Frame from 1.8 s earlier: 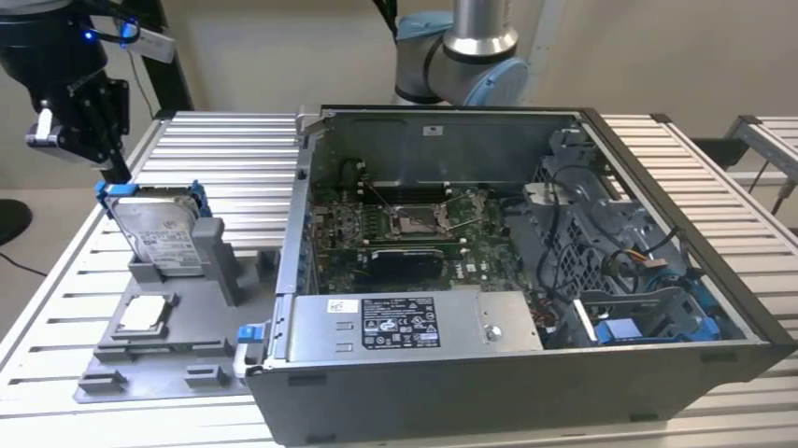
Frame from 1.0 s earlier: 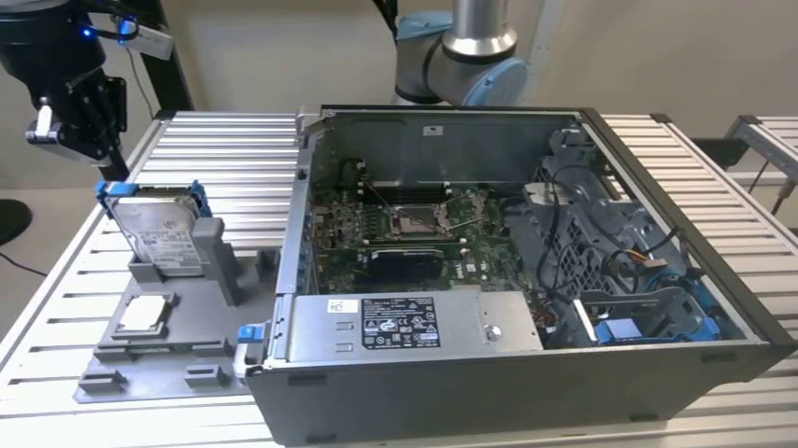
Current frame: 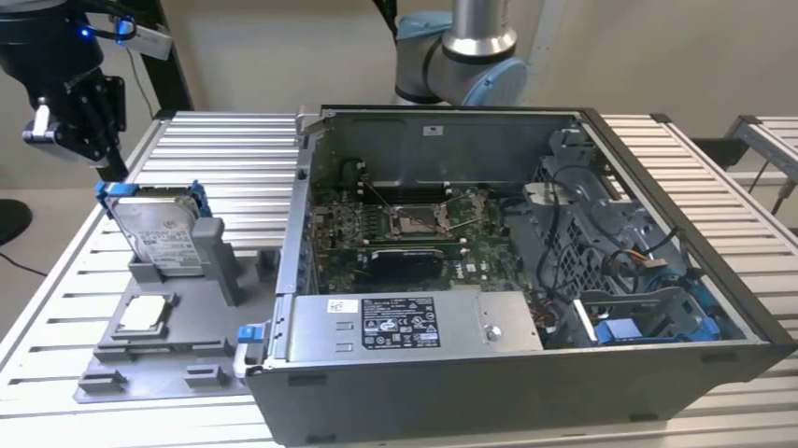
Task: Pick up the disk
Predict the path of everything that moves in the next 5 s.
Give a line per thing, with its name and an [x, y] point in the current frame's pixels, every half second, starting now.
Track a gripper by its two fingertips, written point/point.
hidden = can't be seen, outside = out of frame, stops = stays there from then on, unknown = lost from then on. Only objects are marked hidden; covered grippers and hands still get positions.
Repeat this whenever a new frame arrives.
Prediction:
gripper: [120, 180]/[120, 180] [120, 180]/[120, 180] [121, 182]/[121, 182] [122, 184]/[122, 184] [124, 165]/[111, 195] [126, 153]/[105, 201] [129, 157]/[107, 205] [131, 160]/[109, 209] [133, 162]/[111, 211] [135, 165]/[114, 214] [138, 170]/[117, 219]

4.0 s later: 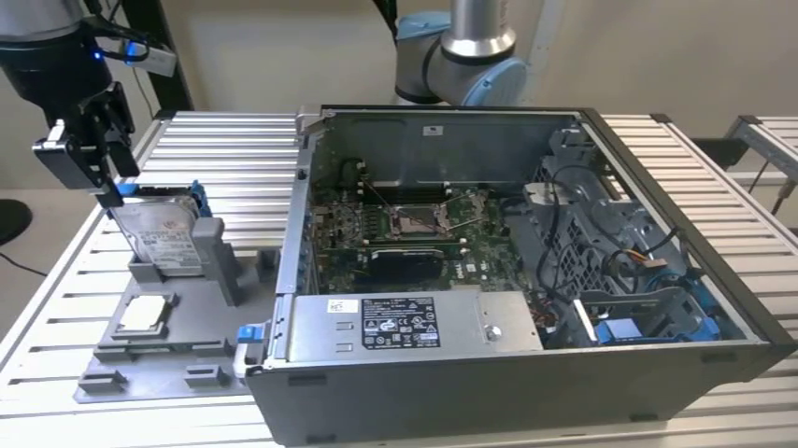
gripper: [133, 162]/[111, 211] [135, 165]/[114, 214] [138, 170]/[117, 219] [141, 175]/[121, 224] [143, 178]/[124, 227] [145, 180]/[128, 230] [146, 182]/[129, 232] [146, 182]/[129, 233] [146, 183]/[129, 233] [144, 202]/[137, 221] [142, 214]/[142, 214]

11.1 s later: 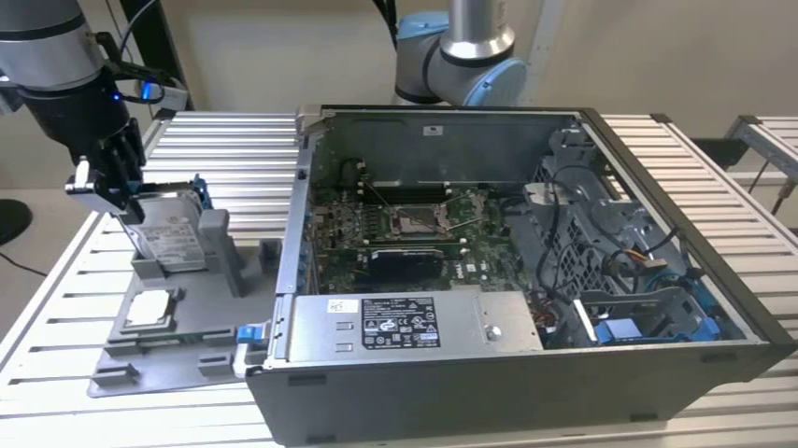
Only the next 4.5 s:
hard disk in blue caddy: [165, 224] [165, 224] [165, 224] [165, 224] [163, 220] [161, 216] [159, 210] [156, 205] [155, 200] [153, 195]
gripper: [142, 216]/[142, 216] [142, 216]/[142, 216] [142, 216]/[142, 216] [141, 215]/[141, 215] [139, 210]/[139, 210] [136, 206]/[136, 206] [133, 200]/[133, 200] [130, 194]/[130, 194] [126, 188]/[126, 188] [123, 181]/[123, 181]

